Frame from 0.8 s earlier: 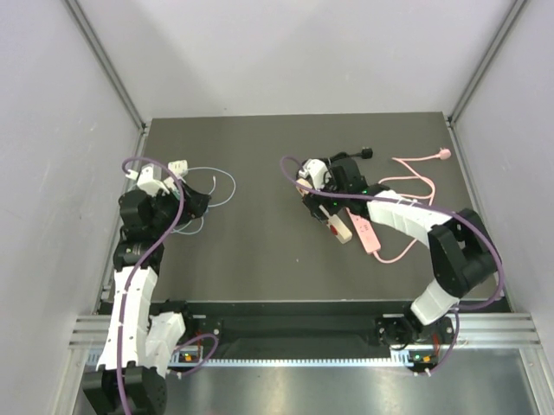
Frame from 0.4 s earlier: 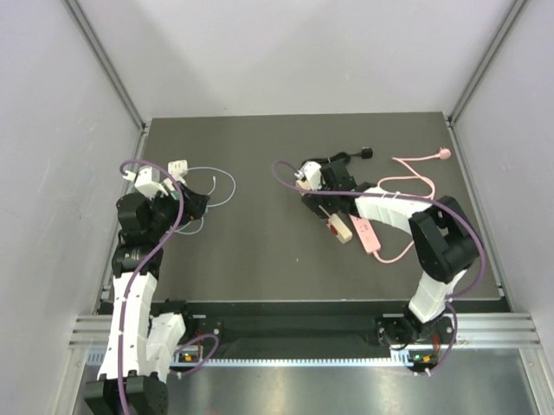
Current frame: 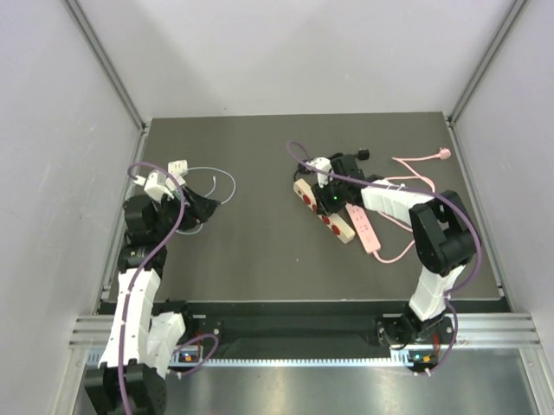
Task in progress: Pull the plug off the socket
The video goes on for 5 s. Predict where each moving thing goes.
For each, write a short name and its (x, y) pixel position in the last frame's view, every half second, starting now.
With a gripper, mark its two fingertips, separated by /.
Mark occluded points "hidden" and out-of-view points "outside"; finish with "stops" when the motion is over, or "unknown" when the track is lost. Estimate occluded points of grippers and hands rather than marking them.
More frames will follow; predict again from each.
cream power strip with red sockets: (324, 210) (314, 218) (312, 218) (309, 221) (289, 224) (280, 224) stops
robot's left gripper: (202, 208)/(218, 202) (265, 218)/(283, 206) (283, 208)/(304, 194) (297, 205)/(310, 198) (285, 210)/(299, 210) (278, 208)/(291, 214) (271, 202)/(293, 214) (272, 188)/(299, 196) (193, 193)/(222, 191) (176, 200)/(208, 197) (177, 201)/(209, 199)
robot's right gripper: (319, 211)/(323, 207) (309, 218)/(313, 218) (308, 214)/(311, 214) (308, 214)/(312, 214) (331, 195)/(341, 188) (337, 194)/(348, 187) (342, 190)/(354, 183) (354, 183)/(371, 171) (425, 162)/(455, 157) (429, 182)/(461, 182) (439, 185)/(472, 193)

